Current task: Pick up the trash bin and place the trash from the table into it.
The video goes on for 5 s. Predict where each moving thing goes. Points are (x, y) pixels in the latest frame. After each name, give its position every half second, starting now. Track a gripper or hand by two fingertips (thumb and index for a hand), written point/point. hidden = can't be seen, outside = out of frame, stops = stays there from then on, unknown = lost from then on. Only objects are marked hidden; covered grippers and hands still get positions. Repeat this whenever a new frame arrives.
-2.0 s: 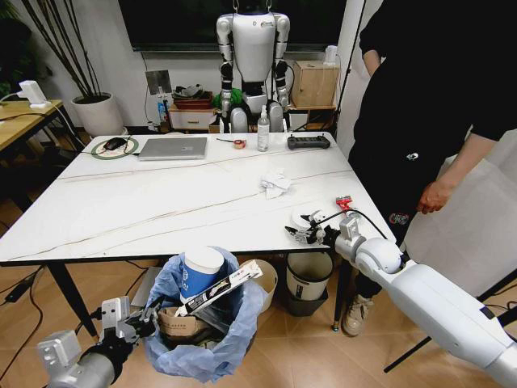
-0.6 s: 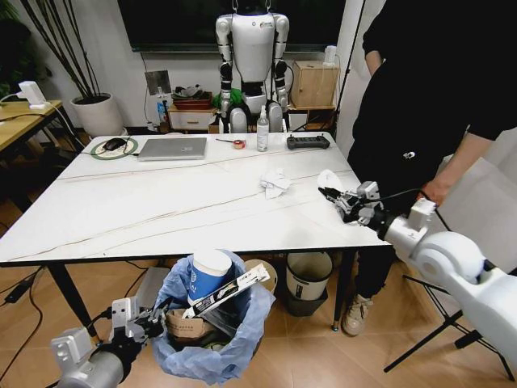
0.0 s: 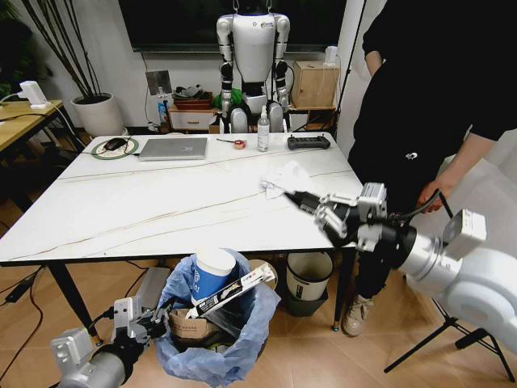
white plastic lid: (295, 179) (263, 215) (232, 251) (225, 273) (222, 293) (220, 298) (215, 307) (209, 325) (203, 339) (202, 342) (201, 344)
hand on the left: outside outside outside outside outside outside outside outside (339, 155)/(348, 151) (341, 157)/(341, 149) (343, 159)/(334, 147)
hand on the right: (417, 205)/(422, 213) (415, 206)/(421, 213) (414, 208)/(419, 213) (415, 206)/(421, 211) (414, 204)/(420, 209) (414, 199)/(420, 203) (423, 200)/(428, 204) (436, 208)/(440, 212) (449, 215)/(451, 219) (458, 220)/(460, 224) (467, 224)/(470, 229)
robot's left gripper: (173, 299)/(173, 299) (173, 300)/(173, 300) (175, 298)/(175, 298) (175, 296)/(175, 296) (174, 295)/(174, 295) (177, 297)/(177, 297) (177, 298)/(177, 298) (177, 296)/(177, 296) (178, 296)/(178, 296) (178, 309)/(178, 309) (175, 310)/(175, 309)
robot's right gripper: (287, 200)/(287, 200) (263, 247)/(263, 247) (232, 277)/(232, 277) (224, 290)/(224, 290) (222, 318)/(222, 318) (219, 317)/(219, 317) (217, 313)/(217, 313) (219, 307)/(217, 316) (222, 300)/(219, 317) (223, 298)/(219, 315) (227, 286)/(221, 313)

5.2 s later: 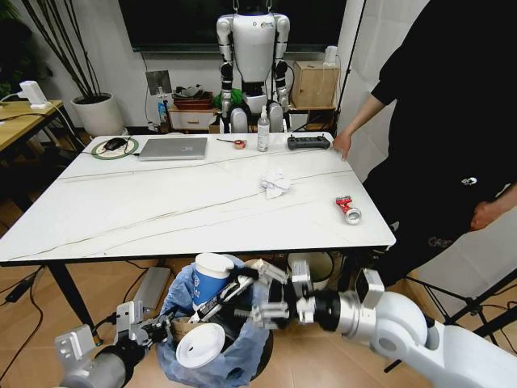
crushed red can: (348, 210) (348, 210) (348, 210) (348, 210) (348, 210) (348, 210) (348, 210) (343, 200) (339, 190) (320, 164) (285, 161)
hand on the right: (471, 226)/(473, 231) (474, 229)/(477, 234) (477, 231)/(479, 236) stops
robot's right gripper: (230, 275)/(222, 304) (276, 209)/(256, 232) (343, 194)/(318, 199) (358, 204)/(331, 206) (361, 211)/(335, 212) (362, 211)/(337, 212) (358, 212)/(342, 212) (355, 214)/(343, 214) (348, 198)/(336, 199) (333, 171)/(321, 174) (296, 165)/(284, 177)

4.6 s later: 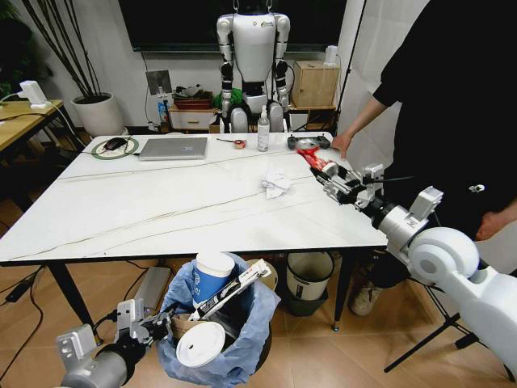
crushed red can: (316, 158) (277, 162) (259, 195) (240, 228) (222, 262) (205, 275) (190, 286) (195, 291) (201, 297) (203, 299) (208, 308)
robot's right gripper: (327, 166)/(315, 170) (291, 173)/(279, 187) (261, 222)/(252, 245) (249, 244)/(242, 269) (241, 263)/(236, 285) (219, 283)/(216, 308) (214, 286)/(211, 309) (219, 297)/(217, 320) stops

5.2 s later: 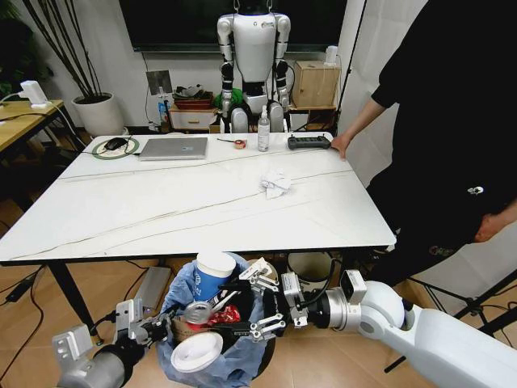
hand on the left: (343, 159)/(330, 146) (343, 159)/(330, 146) (343, 159)/(330, 146) (343, 159)/(330, 146) (344, 159)/(332, 146) (348, 162)/(334, 148) (353, 168)/(336, 152) (358, 174)/(339, 156) (360, 177)/(339, 157) stops
hand on the right: (474, 238)/(477, 242) (476, 237)/(480, 241) (477, 235)/(481, 240) (474, 236)/(477, 240) (478, 238)/(481, 243) (483, 238)/(487, 242) (489, 238)/(494, 240) (495, 238)/(500, 238) outside outside outside
robot's right gripper: (223, 291)/(221, 324) (227, 284)/(225, 333) (230, 280)/(228, 329) (242, 248)/(238, 294) (293, 159)/(274, 174) (300, 165)/(279, 174) (287, 165)/(266, 174) (278, 173)/(258, 183) (285, 175)/(265, 184) (281, 177)/(268, 183) (275, 184)/(274, 184)

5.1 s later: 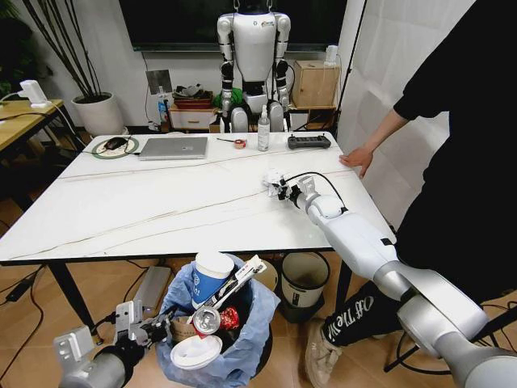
crushed red can: (215, 320) (214, 321) (220, 325) (236, 332) (236, 332) (238, 332) hidden hidden hidden hidden hidden
crumpled white paper: (275, 183) (276, 178) (283, 162) (278, 158) (258, 186) (218, 253) (211, 266) (204, 279) (196, 293) (200, 293) (208, 301)
hand on the left: (361, 177)/(339, 157) (365, 174)/(340, 157) (368, 171)/(342, 158) (368, 170)/(344, 158) (368, 171)/(339, 157) (356, 158)/(340, 156) (354, 162)/(339, 155) (352, 165)/(337, 154) (350, 169)/(336, 154) stops
hand on the right: outside outside outside outside outside (489, 224)/(489, 233) (496, 228)/(497, 236) (504, 231)/(504, 239) (511, 235)/(512, 242) stops
robot's right gripper: (275, 184)/(275, 184) (272, 176)/(272, 176) (289, 160)/(289, 160) (286, 165)/(286, 165) (271, 198)/(271, 199) (234, 267)/(234, 267) (213, 280)/(213, 280) (213, 292)/(213, 293) (214, 300)/(214, 300) (218, 299)/(218, 299) (218, 294)/(217, 304)

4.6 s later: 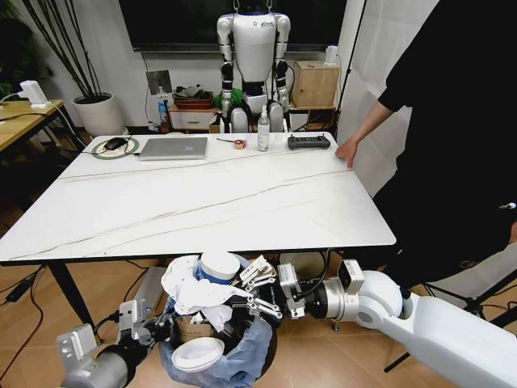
crumpled white paper: (200, 293) (209, 303) (217, 313) (217, 315) (218, 318) (217, 318) (217, 318) (217, 318) (216, 320) (214, 321) (212, 320)
hand on the right: (511, 237)/(511, 243) (511, 237)/(511, 243) (511, 237)/(511, 243) outside (509, 244)/(513, 251) (469, 241)/(472, 249) (472, 243)/(473, 251) stops
robot's right gripper: (218, 299)/(218, 300) (218, 293)/(217, 305) (219, 289)/(218, 307) (225, 278)/(222, 319) (232, 273)/(229, 319) (234, 274)/(233, 321) (244, 276)/(243, 324) (258, 281)/(259, 330) (277, 276)/(281, 326) (308, 216)/(298, 247) (347, 182)/(323, 195)

